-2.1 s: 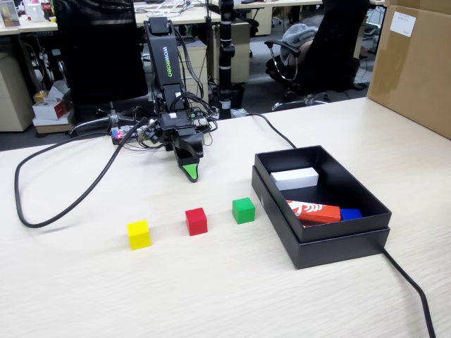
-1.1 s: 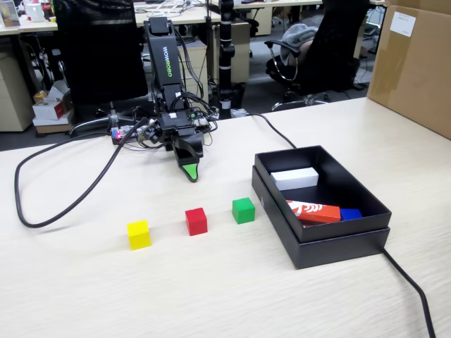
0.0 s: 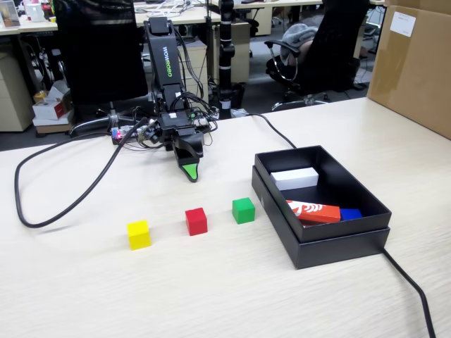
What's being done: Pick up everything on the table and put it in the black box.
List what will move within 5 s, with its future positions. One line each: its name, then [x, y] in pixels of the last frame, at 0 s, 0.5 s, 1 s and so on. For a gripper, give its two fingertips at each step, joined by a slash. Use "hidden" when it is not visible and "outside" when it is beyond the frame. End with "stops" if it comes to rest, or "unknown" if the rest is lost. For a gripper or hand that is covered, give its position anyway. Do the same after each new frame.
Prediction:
gripper: [194, 181]/[197, 161] [194, 181]/[197, 161] [194, 181]/[197, 161] [194, 181]/[197, 161] [194, 181]/[197, 161] [194, 181]/[197, 161] [194, 181]/[197, 161] [196, 180]/[199, 162] [199, 179]/[203, 163] [209, 175]/[215, 166] [220, 170]/[230, 170]

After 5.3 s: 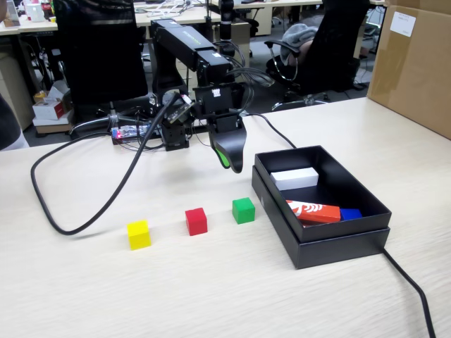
green cube: [244, 211] [244, 211] [244, 211] [244, 209] [245, 186] [258, 118] [284, 148] [286, 159] [286, 189] [286, 194] [286, 194]
gripper: [227, 168]/[238, 172] [231, 184]/[243, 192] [235, 199]/[247, 211] [238, 207]/[251, 219] [241, 188]/[252, 196] [253, 122]/[268, 125] [279, 150]/[297, 156] [280, 157]/[297, 164] [276, 165]/[291, 172] [271, 127]/[284, 123] [217, 147]/[223, 146]

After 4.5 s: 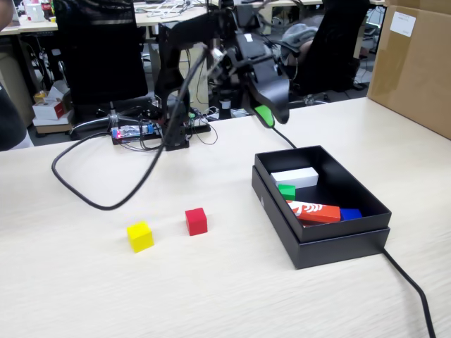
red cube: [197, 222] [197, 222] [197, 222] [197, 222] [197, 222] [214, 203] [259, 157] [285, 134] [284, 146] [292, 168] [310, 185]
gripper: [271, 127]/[284, 123] [217, 147]/[223, 146] [202, 195]/[208, 202] [200, 205]/[205, 213] [198, 215]/[202, 225] [214, 203]/[221, 212] [257, 158]/[270, 163] [282, 136]/[299, 139] [280, 147]/[297, 152] [280, 153]/[296, 158] [278, 138]/[292, 137]

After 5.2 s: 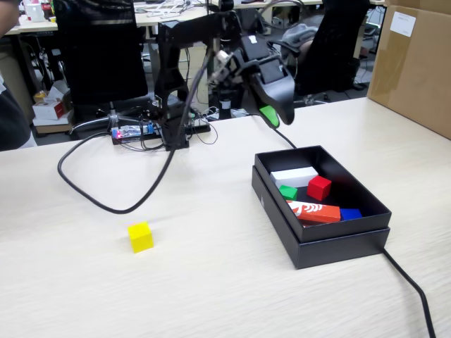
yellow cube: [140, 237] [140, 237] [140, 237] [140, 237] [140, 235] [140, 232] [219, 168] [276, 148] [291, 162] [294, 174] [297, 187]
gripper: [276, 127]/[289, 124] [186, 167]/[189, 171] [155, 199]/[154, 207] [141, 220]/[137, 233] [138, 228]/[134, 241] [138, 232]/[134, 246] [212, 175]/[218, 181] [266, 156]/[278, 160] [281, 169]/[293, 175] [284, 162]/[298, 165] [286, 144]/[302, 142]

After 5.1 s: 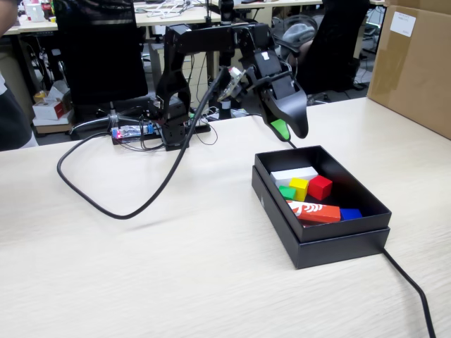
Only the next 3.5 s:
gripper: [286, 141]/[303, 137] [230, 144]/[244, 135] [209, 159]/[218, 149] [191, 172]/[195, 155] [191, 179]/[193, 159] stops

